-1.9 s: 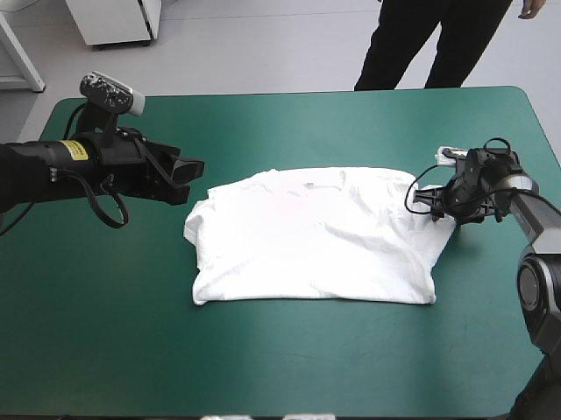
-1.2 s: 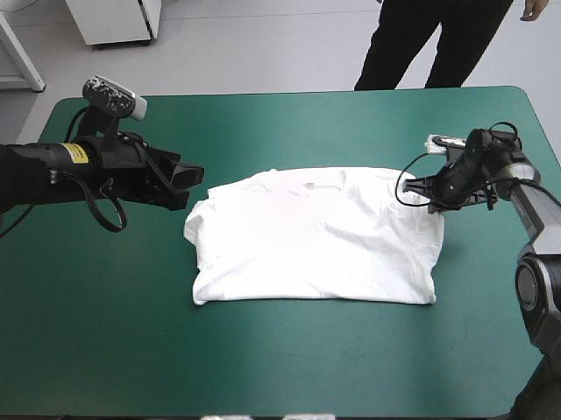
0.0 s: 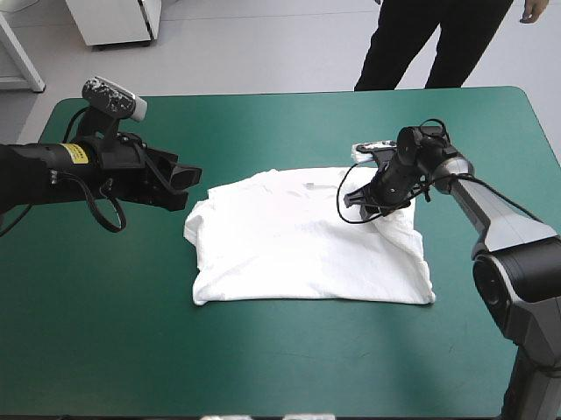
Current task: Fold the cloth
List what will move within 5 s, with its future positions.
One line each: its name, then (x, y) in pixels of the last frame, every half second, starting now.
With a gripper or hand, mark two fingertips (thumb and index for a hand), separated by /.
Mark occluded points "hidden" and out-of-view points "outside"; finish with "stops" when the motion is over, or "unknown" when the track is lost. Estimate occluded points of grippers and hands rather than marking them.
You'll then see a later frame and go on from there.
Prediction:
white cloth: (309, 235) (309, 235) (309, 235) (309, 235) (309, 235) (309, 235) (309, 234) (309, 234) (309, 230) (308, 227) (305, 224)
left gripper: (202, 169)/(199, 180) (173, 184)/(170, 196) (164, 263)/(161, 274) (181, 273)/(177, 283) (198, 281)/(194, 290) (212, 288)/(207, 294) (213, 287)/(209, 291) (212, 282)/(207, 287) (206, 264)/(203, 269) (201, 246)/(199, 251) (201, 230)/(199, 236)
right gripper: (364, 218)/(382, 214) (403, 185)/(418, 190) (446, 168)/(455, 201) (449, 196)/(457, 228) (450, 225)/(458, 256) (443, 258)/(452, 282) (416, 292)/(426, 296) (416, 288)/(421, 289) (416, 260)/(420, 263) (416, 233)/(419, 237) (412, 215)/(414, 219)

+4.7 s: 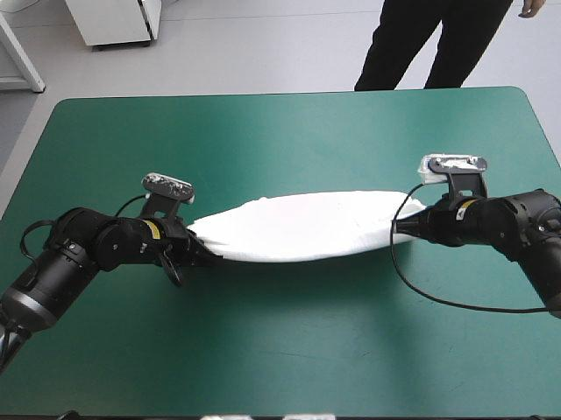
white cloth: (308, 226) (303, 222) (299, 218) (296, 216) stops
left gripper: (198, 237)/(196, 242) (204, 223)/(202, 229) (211, 210)/(208, 216) (217, 199)/(212, 208) (224, 198)/(220, 208) (255, 203)/(251, 213) (299, 207)/(293, 219) (301, 209)/(292, 225) stops
right gripper: (416, 220)/(418, 224) (407, 210)/(410, 214) (398, 200)/(402, 203) (392, 189)/(397, 197) (403, 174)/(408, 195) (442, 167)/(449, 193) (449, 180)/(456, 194) (422, 190)/(422, 203) (396, 203)/(403, 211) (378, 211)/(387, 216) (383, 204)/(385, 208)

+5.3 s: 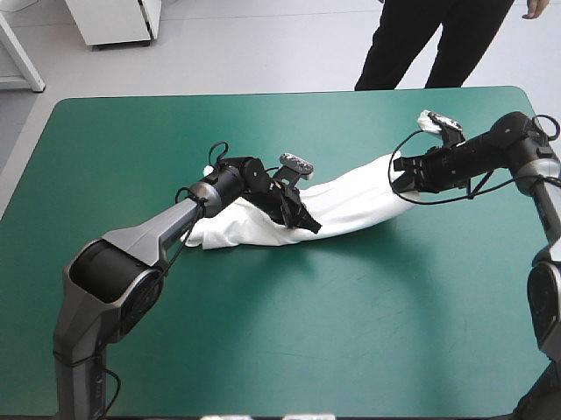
white cloth: (302, 207) (300, 208) (283, 207) (261, 202) (251, 208) (251, 208) (251, 208) (251, 208) (264, 207) (289, 206) (402, 206)
left gripper: (302, 211)/(293, 227) (308, 189)/(299, 207) (265, 147)/(259, 159) (213, 119)/(208, 130) (189, 118)/(185, 129) (181, 119)/(177, 131) (168, 130)/(165, 142) (163, 130)/(159, 142) (161, 129)/(158, 141) (161, 130)/(158, 141) (166, 131)/(162, 143)
right gripper: (392, 186)/(394, 191) (392, 186)/(394, 191) (354, 181)/(357, 185) (279, 171)/(282, 176) (237, 200)/(241, 204) (244, 184)/(251, 191) (299, 189)/(315, 188) (296, 205)/(312, 205) (302, 209)/(314, 210) (328, 209)/(332, 211) (443, 218)/(448, 218)
hand on the right: (529, 14)/(523, 18) (529, 14)/(523, 18) (530, 14)/(525, 18) (534, 15)/(527, 18) (533, 15)/(526, 18) (532, 15)/(525, 18) (533, 15)/(526, 19) (532, 15)/(525, 19) (531, 16)/(525, 19) (530, 17)/(524, 20) (516, 18)/(510, 22)

